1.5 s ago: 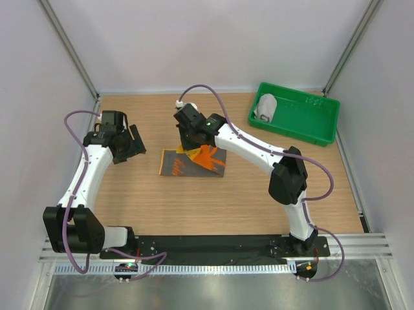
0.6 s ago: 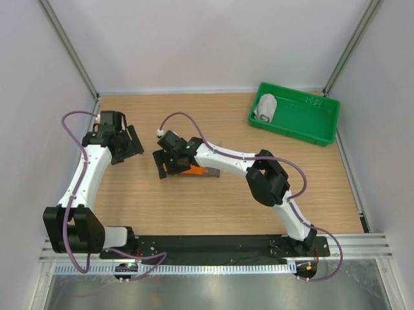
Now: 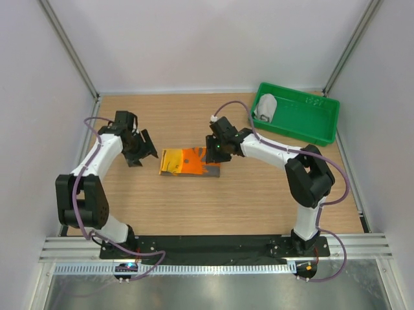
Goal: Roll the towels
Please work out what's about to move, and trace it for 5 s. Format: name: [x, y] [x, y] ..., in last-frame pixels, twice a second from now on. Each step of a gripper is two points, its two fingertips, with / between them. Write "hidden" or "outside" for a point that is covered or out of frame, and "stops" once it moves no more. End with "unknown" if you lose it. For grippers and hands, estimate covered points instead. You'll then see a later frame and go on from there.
robot's left gripper: [144, 164]/[158, 156] [161, 161]/[173, 153] [168, 155]/[175, 151] [148, 138]/[158, 132] [168, 155]/[179, 151] [178, 158]/[188, 155] [174, 158]/[184, 155] [183, 148]/[195, 149] [207, 182]/[215, 186] [213, 185]/[222, 191] [211, 184]/[219, 191]
robot's right gripper: [206, 162]/[215, 162] [208, 174]/[212, 174] [207, 176]/[211, 176] [207, 176]/[210, 176] [215, 159]/[218, 159] [217, 167]/[219, 167] [223, 183]/[226, 184] [227, 172]/[232, 173] [245, 174]/[251, 176] [247, 176]/[252, 178] [246, 177]/[252, 179]

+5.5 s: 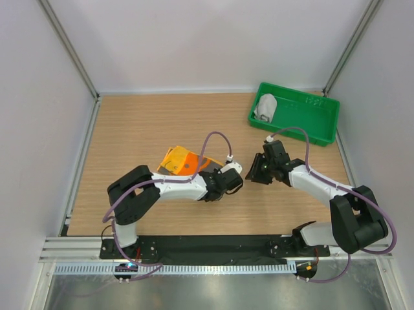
orange, yellow and grey towel: [191, 168] [191, 168] [191, 169] [194, 172] [197, 174] [200, 175] [196, 177] [191, 179] [189, 181] [186, 182] [184, 182]
robot's left gripper: [211, 186]/[213, 188] [211, 190]/[211, 190] [210, 190]/[210, 190] [207, 190]/[207, 190] [215, 192]/[215, 192] [213, 188]/[213, 188] [202, 189]/[202, 189] [196, 192]/[196, 192] [195, 192]/[195, 192] [190, 195]/[190, 195] [173, 203]/[181, 200]
robot's right gripper: [246, 178]/[252, 180] [226, 173]/[234, 177] [217, 172]/[220, 174] [217, 165]/[225, 169] [239, 160]/[247, 162] [238, 167]/[244, 169] [229, 172]/[233, 174] [214, 181]/[216, 182] [206, 181]/[208, 182] [203, 181]/[204, 182] [203, 179]/[204, 180]

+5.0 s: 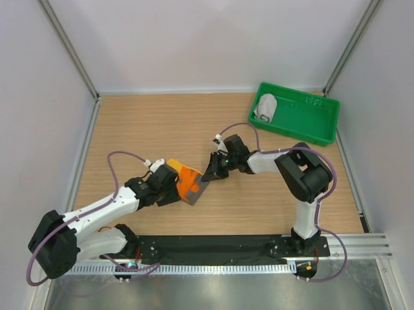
orange, yellow and grey towel: [184, 182] [184, 182] [182, 181] [181, 179] [181, 179] [183, 178] [193, 179] [204, 187] [206, 190] [203, 189] [202, 189]
robot's left gripper: [172, 200]/[180, 197] [187, 184]/[196, 186] [195, 186]/[204, 189] [191, 193]/[200, 195] [192, 193]/[200, 195] [194, 191]/[196, 191] [200, 191]/[202, 192] [216, 203]/[218, 203] [215, 203]/[216, 202] [214, 202]/[215, 200] [212, 201]/[213, 200]
robot's right gripper: [203, 179]/[204, 179] [203, 179]/[204, 179] [203, 179]/[204, 179] [202, 177]/[203, 177] [200, 174]/[202, 174] [210, 161]/[211, 161] [236, 153]/[239, 154] [241, 165]/[248, 168] [237, 176]/[244, 179] [223, 189]/[230, 191] [214, 190]/[222, 193]

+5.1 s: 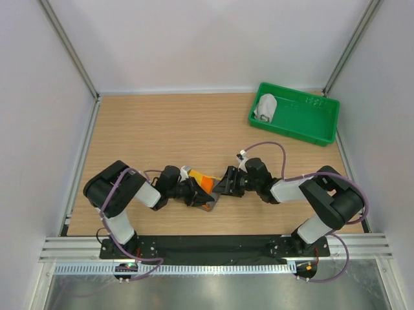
orange, yellow and grey towel: [201, 189] [201, 189] [202, 189] [201, 189] [201, 190] [199, 190] [199, 192] [198, 193] [198, 195] stops
robot's left gripper: [212, 201]/[213, 200] [212, 202]/[213, 200] [200, 198]/[204, 196] [198, 196]/[204, 196] [208, 197]/[215, 201] [209, 202]/[216, 206] [207, 206]/[213, 209] [207, 206]/[214, 209] [206, 208]/[212, 210] stops
robot's right gripper: [213, 190]/[220, 192] [215, 192]/[217, 193] [216, 191]/[219, 192] [216, 192]/[219, 192] [215, 193]/[218, 193] [214, 194]/[217, 194] [208, 182]/[223, 183] [218, 166]/[231, 169] [225, 189]/[234, 193] [216, 193]/[222, 196] [210, 196]/[213, 198]

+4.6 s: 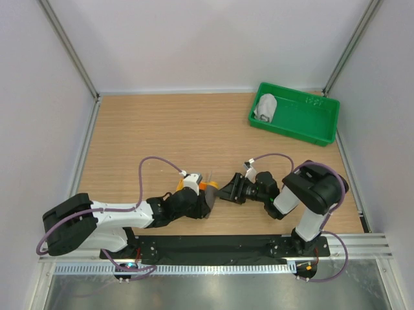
orange, yellow and grey towel: [197, 197] [197, 197] [195, 196] [198, 196] [201, 195] [200, 195] [202, 196] [208, 198] [209, 199] [201, 197] [199, 197]
robot's left gripper: [204, 208]/[210, 209] [204, 208]/[209, 209] [203, 208]/[209, 210] [195, 203]/[205, 206] [207, 204]/[218, 211] [207, 209]/[217, 215] [210, 212]/[213, 214] [217, 214]/[220, 216] [214, 212]/[216, 213] [206, 209]/[208, 209] [207, 208]/[208, 207]
robot's right gripper: [215, 194]/[220, 196] [210, 197]/[213, 198] [209, 197]/[209, 197] [212, 197]/[212, 197] [217, 197]/[217, 197] [218, 198]/[218, 198] [218, 196]/[222, 196] [238, 168]/[254, 171] [234, 182]/[247, 185] [223, 192]/[232, 194] [212, 196]/[220, 197]

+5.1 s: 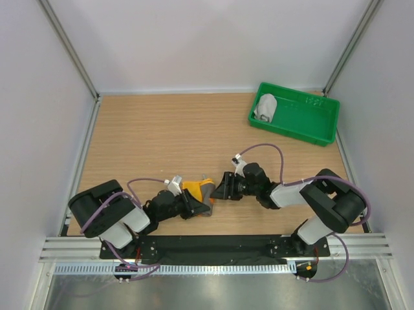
orange, yellow and grey towel: [199, 197] [199, 197] [199, 196] [206, 194] [208, 194] [208, 195] [207, 195] [206, 197] [203, 199] [200, 198] [198, 196]
robot's left gripper: [207, 208]/[209, 207] [208, 208]/[209, 207] [206, 208]/[210, 206] [204, 203]/[214, 205] [215, 204]/[225, 209] [213, 202]/[223, 208] [213, 208]/[222, 214] [211, 210]/[216, 212] [205, 214]/[208, 215] [200, 213]/[202, 213] [200, 210]/[202, 210]
robot's right gripper: [211, 195]/[218, 196] [206, 196]/[209, 196] [211, 193]/[211, 193] [219, 192]/[219, 192] [219, 194]/[219, 194] [219, 195]/[219, 195] [216, 195]/[216, 195] [218, 180]/[231, 184] [223, 166]/[234, 170] [217, 186]/[225, 190] [205, 198]/[211, 200]

